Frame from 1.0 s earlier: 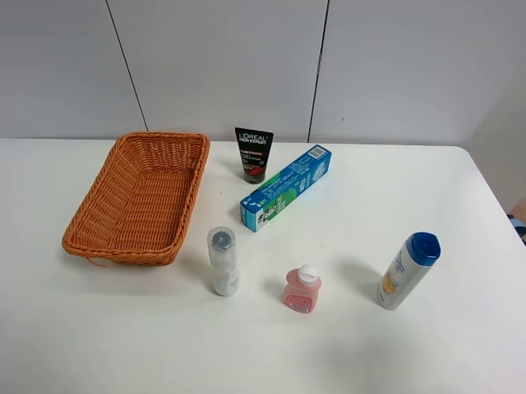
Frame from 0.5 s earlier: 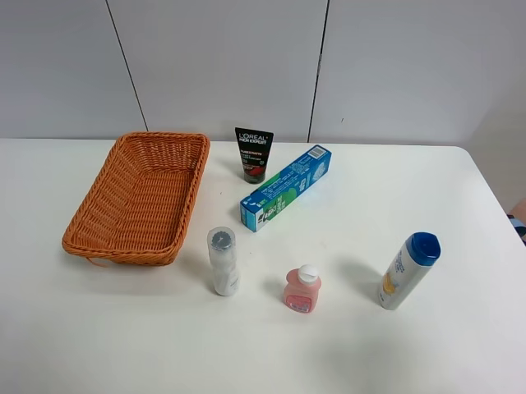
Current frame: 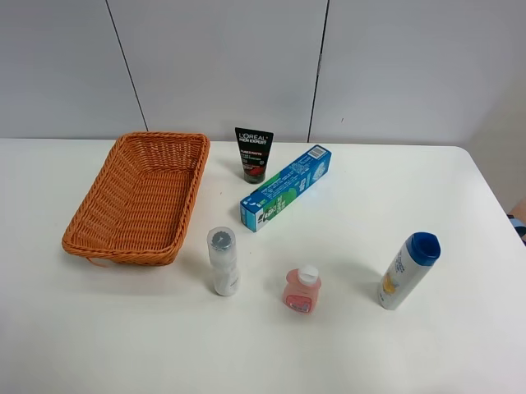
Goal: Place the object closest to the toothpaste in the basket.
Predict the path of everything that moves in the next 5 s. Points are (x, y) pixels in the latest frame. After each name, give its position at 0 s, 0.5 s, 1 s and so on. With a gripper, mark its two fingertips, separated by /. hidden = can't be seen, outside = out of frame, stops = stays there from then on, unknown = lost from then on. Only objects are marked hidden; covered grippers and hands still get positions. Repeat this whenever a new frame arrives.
black L'Oreal face wash tube: (254, 154) (254, 154) (254, 154) (256, 153) (259, 152) (236, 142) (180, 121) (134, 163) (105, 209) (103, 218) (103, 218)
black robot gripper: outside (332, 62)/(327, 49) (264, 132)/(262, 113) (252, 147)/(252, 129) (250, 151)/(253, 136) (226, 144)/(231, 131) (172, 125)/(178, 111) (141, 125)/(145, 101) (135, 108)/(136, 69) outside outside

